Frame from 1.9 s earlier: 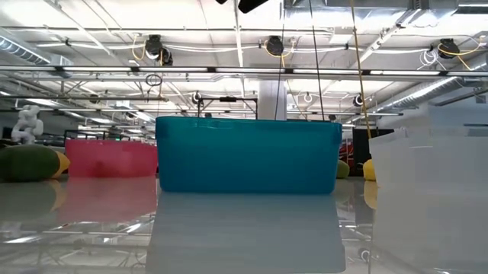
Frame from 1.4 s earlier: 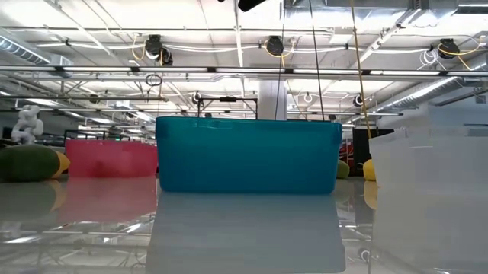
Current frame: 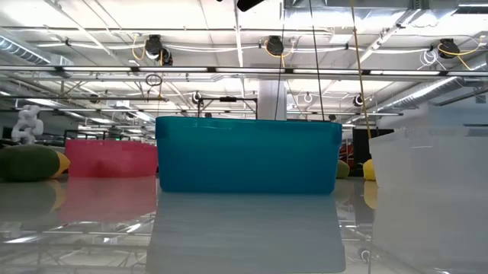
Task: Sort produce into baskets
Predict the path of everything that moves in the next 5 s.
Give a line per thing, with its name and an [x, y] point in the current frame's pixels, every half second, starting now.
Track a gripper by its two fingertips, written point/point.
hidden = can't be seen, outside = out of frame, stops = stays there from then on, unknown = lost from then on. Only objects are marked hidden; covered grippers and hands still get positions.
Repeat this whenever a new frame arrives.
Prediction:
small pale pink produce: hidden [138, 52] [126, 102] [117, 130] hidden hidden hidden hidden hidden hidden hidden
robot's left gripper: outside [140, 46]/[134, 51] [132, 101]/[130, 104] [117, 126]/[117, 129] [122, 122]/[124, 124] [166, 87]/[166, 76] [167, 88]/[160, 76] [140, 130]/[136, 129] stops
robot's right gripper: [218, 2]/[239, 11] [196, 24]/[219, 28] [196, 32]/[218, 35] [208, 72]/[216, 63] [216, 87]/[222, 79] [274, 73]/[274, 72] [205, 106]/[216, 108] [207, 148]/[216, 148] [210, 165]/[219, 165] [219, 176]/[227, 174] [224, 159]/[230, 158]

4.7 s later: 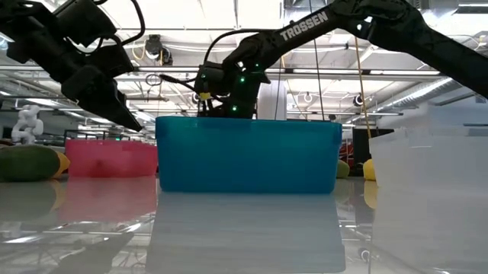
green lime: hidden [274, 119] [287, 87] [350, 70] [425, 94] hidden hidden hidden hidden hidden hidden
robot's right gripper: [222, 175]/[230, 173] [236, 143]/[241, 143] [262, 104]/[264, 108] [343, 83]/[345, 83] [416, 122]/[425, 121] [447, 112]/[459, 115] [459, 53]/[480, 70] outside outside outside outside

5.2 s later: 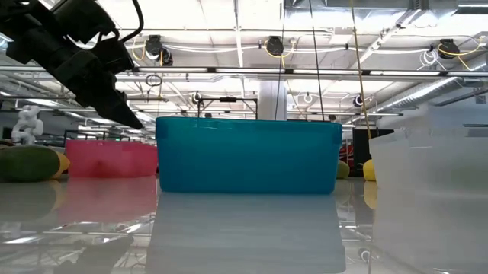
green lime: hidden hidden hidden [449, 91] [432, 174] stops
green lime: [338, 170] [338, 170] [338, 170] [338, 170] [338, 170] [338, 170] [338, 170] [338, 170] [337, 170] hidden [363, 104]
robot's left gripper: [141, 127]/[135, 121] [141, 127]/[135, 121] [141, 127]/[135, 120] [140, 127]/[135, 121] [138, 130]/[132, 124] [139, 129]/[132, 124] [139, 129]/[132, 124] [139, 129]/[132, 125] [140, 128]/[132, 125] [146, 122]/[138, 119] [155, 111]/[147, 108]
robot's right gripper: outside outside outside [453, 97]/[446, 96] [409, 108]/[414, 105] [320, 121]/[336, 118] [317, 141]/[329, 139] [329, 158]/[340, 156] [331, 181]/[338, 177] [325, 170]/[331, 168] [329, 121]/[337, 129]

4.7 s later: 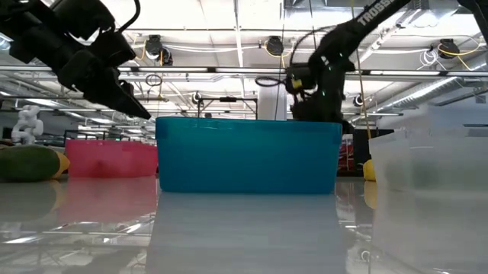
green lime: hidden [363, 104] [407, 142] [403, 170] stops
robot's left gripper: [150, 117]/[142, 114] [155, 111]/[147, 108] [154, 111]/[147, 108] [154, 109]/[145, 102] [89, 34]/outside outside outside outside outside outside outside
robot's right gripper: [315, 156]/[323, 159] [369, 108]/[374, 116] outside/[481, 108] outside [354, 85]/[355, 91] [275, 11]/[279, 37] [253, 9]/[261, 34] stops

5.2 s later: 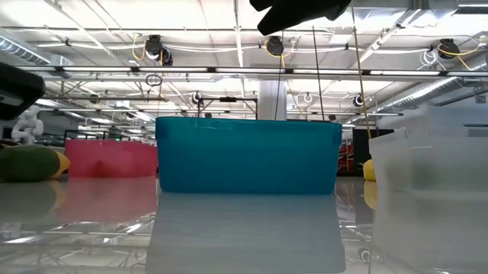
green bell pepper: hidden [142, 18] [342, 56] [421, 110] [456, 142] [462, 158] [468, 174] stops
dark green avocado: [26, 164] [26, 164] [26, 164] [26, 164] [26, 164] [26, 164] [26, 164] [27, 164] [28, 164] [30, 164] [42, 155]
robot's left gripper: outside [176, 42]/[136, 24] [349, 67]/[357, 58] [442, 95]/[466, 91] [407, 92]/[432, 88] [213, 56]/[193, 35] [72, 90]/[47, 85] [12, 134]/[22, 140] [8, 157]/[21, 163] [22, 173]/[35, 178] [42, 167]/[51, 168]
robot's right gripper: [253, 10]/[259, 33] [294, 15]/[300, 37] outside outside outside outside outside outside stops

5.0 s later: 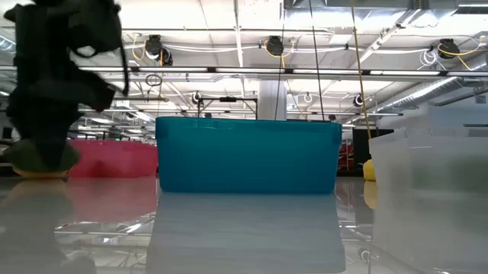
dark green avocado: [42, 155] [202, 90] [356, 61] [429, 99] [448, 160] [451, 172] stops
robot's left gripper: [42, 167]/[51, 168] [220, 73]/[226, 39] [361, 73]/[378, 46] [432, 103]/[460, 82] [435, 100]/[474, 74] [329, 94]/[343, 70] [199, 37]/[183, 12] [162, 8]/outside outside [184, 9]/outside [184, 9]/outside

